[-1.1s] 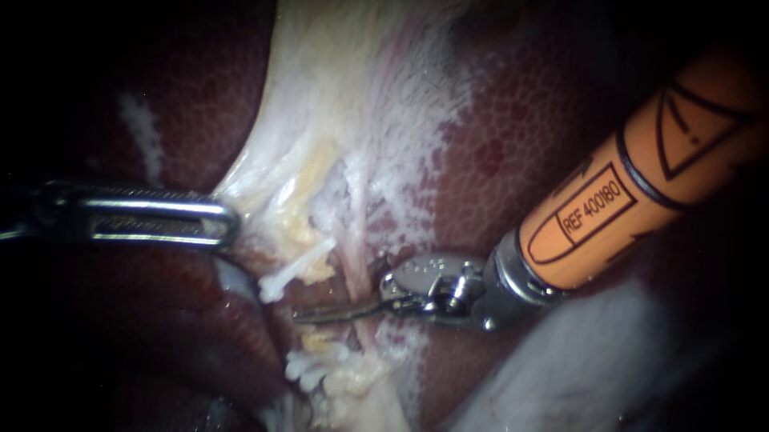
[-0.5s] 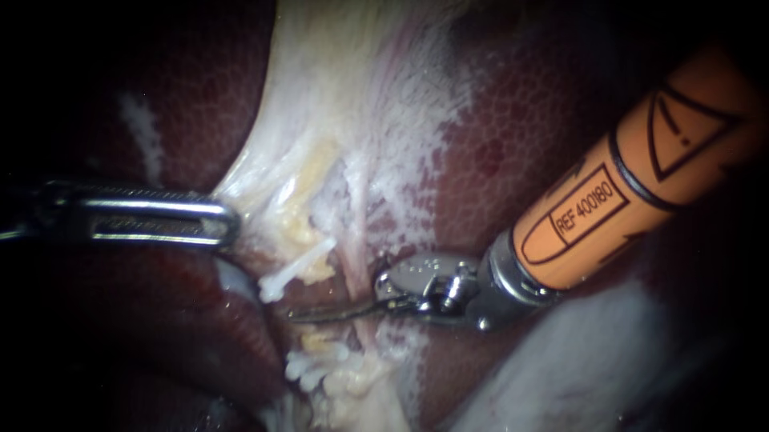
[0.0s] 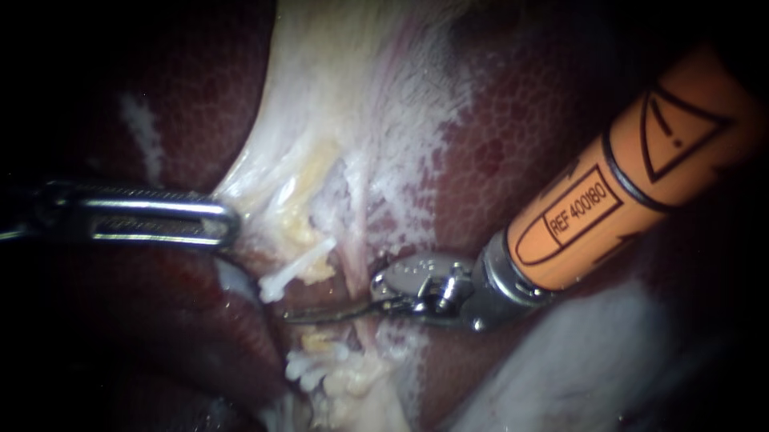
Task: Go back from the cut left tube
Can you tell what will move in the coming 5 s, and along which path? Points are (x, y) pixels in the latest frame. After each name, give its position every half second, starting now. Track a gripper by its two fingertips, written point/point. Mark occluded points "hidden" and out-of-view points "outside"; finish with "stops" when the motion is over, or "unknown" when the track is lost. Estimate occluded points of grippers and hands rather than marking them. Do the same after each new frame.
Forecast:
pale gallbladder with clipped duct: (315, 134) (315, 134) (315, 134) (315, 134) (315, 134) (316, 134) (317, 134) (318, 133) (323, 133) (336, 135) (346, 137)
left gripper: (234, 216)/(231, 238) (234, 216)/(231, 238) (234, 216)/(231, 238) (234, 215)/(231, 236) (234, 215)/(231, 236) (238, 215)/(234, 237) (241, 215)/(238, 237) (245, 215)/(242, 238) (264, 219)/(260, 240) (296, 227)/(292, 248) (312, 232)/(309, 252)
right gripper: (282, 316)/(284, 322) (290, 307)/(300, 353) (302, 312)/(318, 362) (354, 311)/(379, 360) (459, 251)/(477, 286) (462, 232)/(480, 283) (464, 213)/(482, 281) (468, 197)/(486, 279) stops

